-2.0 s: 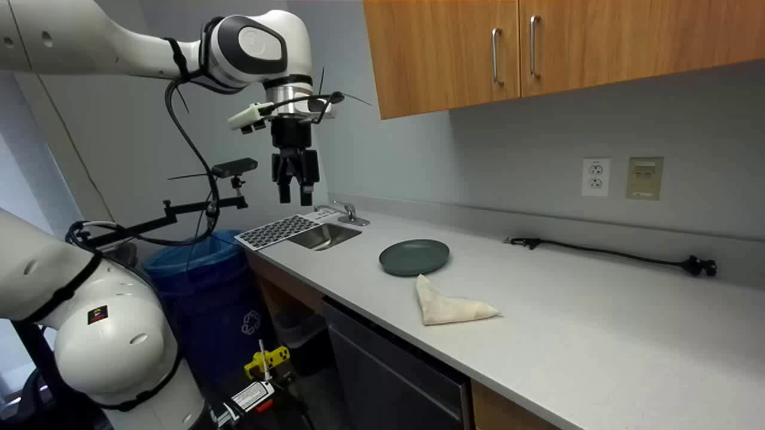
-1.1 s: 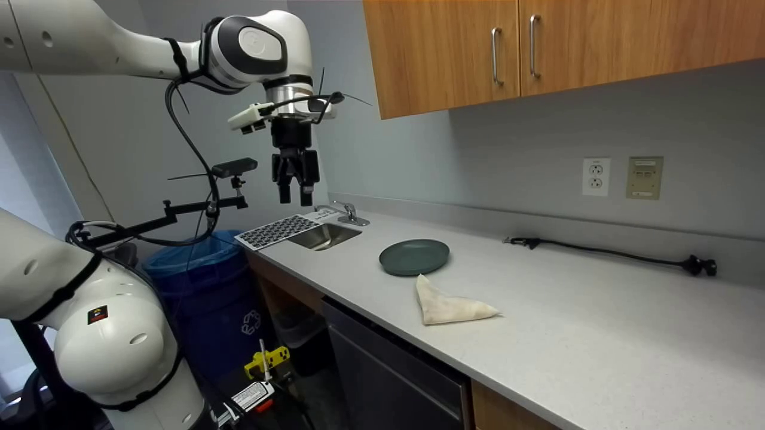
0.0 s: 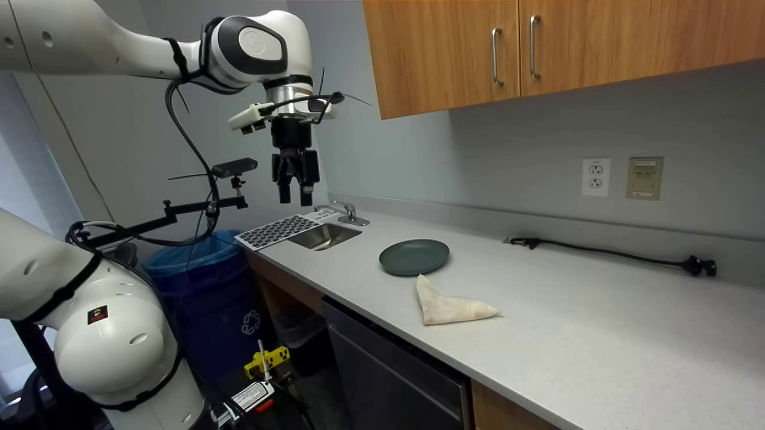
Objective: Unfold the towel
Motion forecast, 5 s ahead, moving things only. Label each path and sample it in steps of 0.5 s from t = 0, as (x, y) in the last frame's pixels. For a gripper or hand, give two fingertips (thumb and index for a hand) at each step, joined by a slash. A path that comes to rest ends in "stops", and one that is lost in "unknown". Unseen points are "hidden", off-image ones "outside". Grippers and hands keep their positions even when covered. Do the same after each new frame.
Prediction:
operator's hand: outside outside outside outside outside outside outside outside (1, 315)/(5, 321) (5, 315)/(20, 312) (7, 318)/(30, 314)
gripper: (307, 205)/(288, 203) (307, 205)/(288, 203) (309, 204)/(289, 203) (329, 205)/(307, 205) (370, 214)/(344, 215) (388, 226)/(361, 227) (390, 228)/(364, 228) (414, 236)/(388, 233) (423, 238)/(397, 234) (421, 250)/(396, 244) (423, 260)/(399, 254)

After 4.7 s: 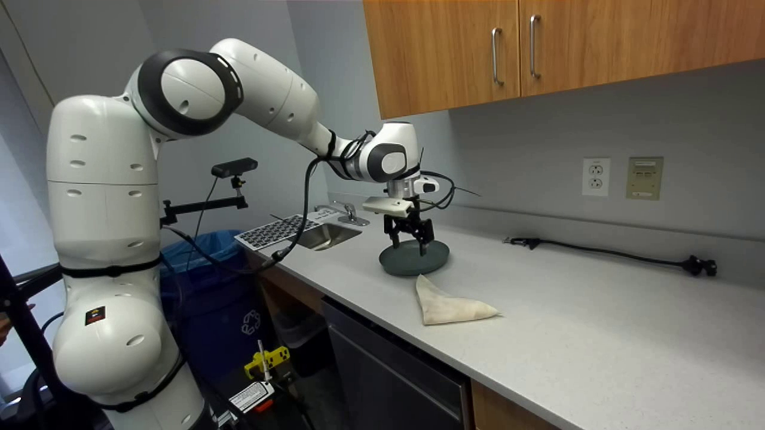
operator's hand: (7, 315)/(33, 306) (6, 320)/(27, 320) (11, 322)/(39, 321) (16, 324)/(53, 320) (12, 327)/(46, 325) (10, 328)/(44, 326) (8, 329)/(43, 327) (3, 336)/(24, 336) (2, 340)/(15, 342) outside outside
gripper: (423, 255)/(398, 249) (424, 259)/(399, 253) (427, 269)/(403, 261) (434, 277)/(411, 269) (433, 283)/(412, 275) (430, 287)/(411, 280) (434, 288)/(418, 282) (434, 290)/(414, 282) (435, 296)/(417, 291) (429, 296)/(422, 294) (425, 281)/(423, 281)

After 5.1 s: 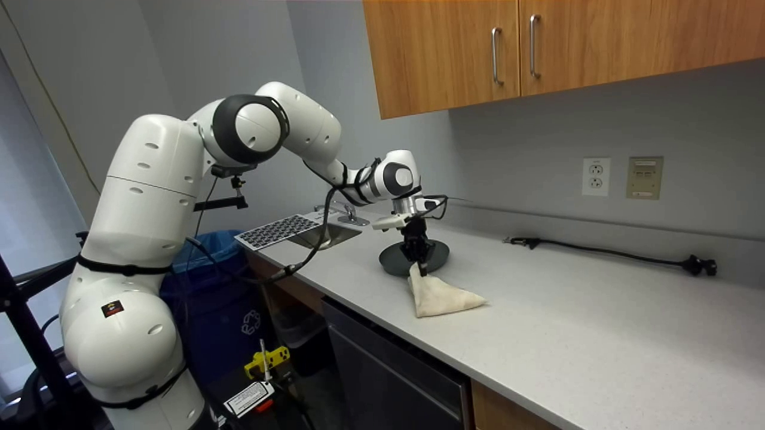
beige towel: (439, 295) (428, 266) (423, 260) (427, 288) (427, 288) (427, 288) (427, 288) (427, 288) (427, 288) (425, 287) (420, 285)
gripper: (424, 276)/(423, 276) (420, 233)/(419, 233) (415, 219)/(412, 220) (421, 213)/(406, 219) (430, 229)/(407, 235) (432, 258)/(407, 259) (420, 271)/(397, 270) (423, 282)/(403, 280) (415, 285)/(412, 285) (405, 273)/(405, 273) (378, 266)/(377, 266)

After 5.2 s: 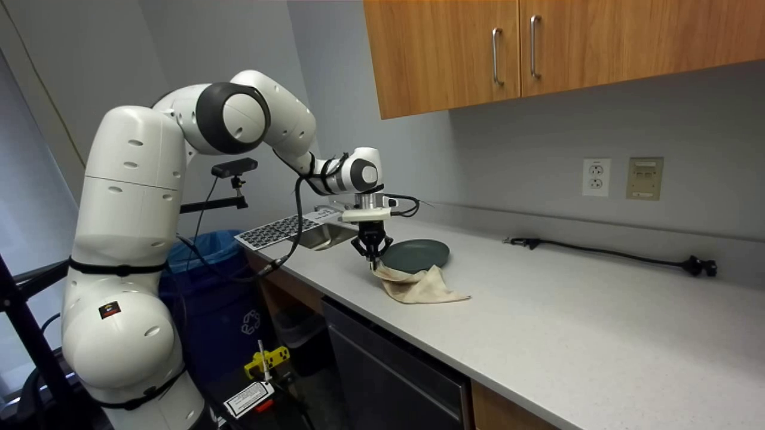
operator's hand: outside outside (2, 324)/(12, 325) (7, 335)/(27, 338) (12, 338)/(44, 334) (14, 339)/(48, 333) outside outside outside outside outside
gripper: (375, 269)/(374, 269) (385, 269)/(369, 269) (399, 265)/(371, 264) (416, 277)/(389, 271) (420, 285)/(401, 278) (419, 280)/(415, 278) (425, 273)/(424, 273) (424, 266)/(423, 266) (411, 274)/(410, 274) (394, 296)/(394, 296) (380, 309)/(380, 308)

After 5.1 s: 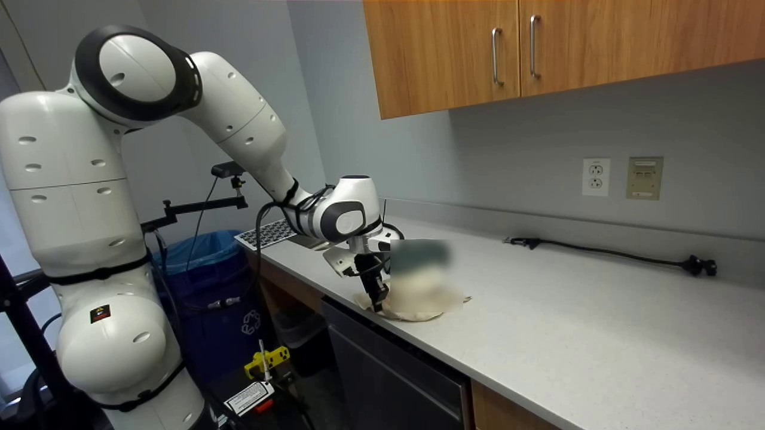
operator's hand: outside outside outside outside outside (2, 326)/(13, 328) (9, 345)/(28, 350) (16, 362)/(39, 367) (19, 374)/(45, 379) (21, 383)/(49, 387) (21, 392)/(50, 393)
gripper: (378, 310)/(378, 309) (378, 311)/(368, 302) (378, 312)/(357, 298) (375, 295)/(353, 286) (373, 291)/(351, 282) (382, 286)/(360, 279) (405, 281)/(382, 276) (413, 288)/(399, 285) (420, 296)/(419, 296) (425, 304)/(425, 304) (447, 310)/(446, 310)

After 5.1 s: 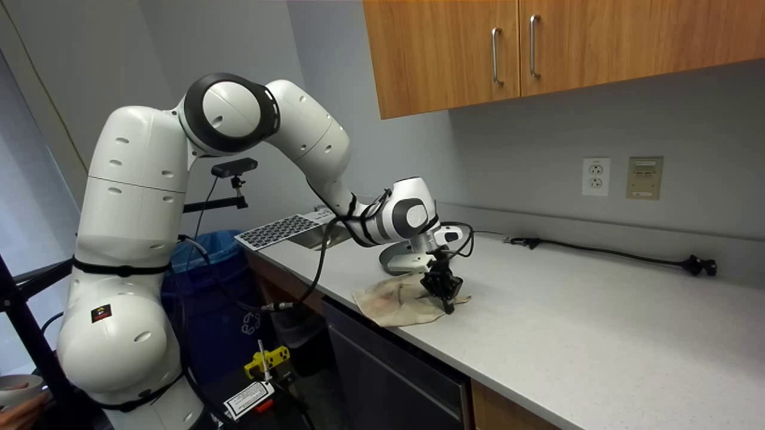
beige towel: (406, 300) (406, 300) (406, 300) (406, 300) (406, 300) (406, 301) (407, 302) (417, 304) (429, 306) (435, 305) (440, 303)
operator's hand: (21, 393)/(50, 394) (7, 348)/(24, 349) (9, 349)/(30, 353) (20, 365)/(48, 363) (32, 378)/(66, 370) (36, 382)/(68, 377) (31, 398)/(59, 404) (33, 405)/(62, 409) (38, 401)/(67, 407) (39, 391)/(71, 390) (39, 380)/(75, 374)
gripper: (450, 311)/(450, 311) (458, 312)/(458, 312) (450, 284)/(450, 284) (433, 288)/(432, 288) (439, 298)/(439, 298) (445, 294)/(445, 294) (446, 298)/(446, 298) (462, 304)/(462, 304) (479, 307)/(479, 307) (489, 302)/(489, 302) (493, 294)/(493, 294)

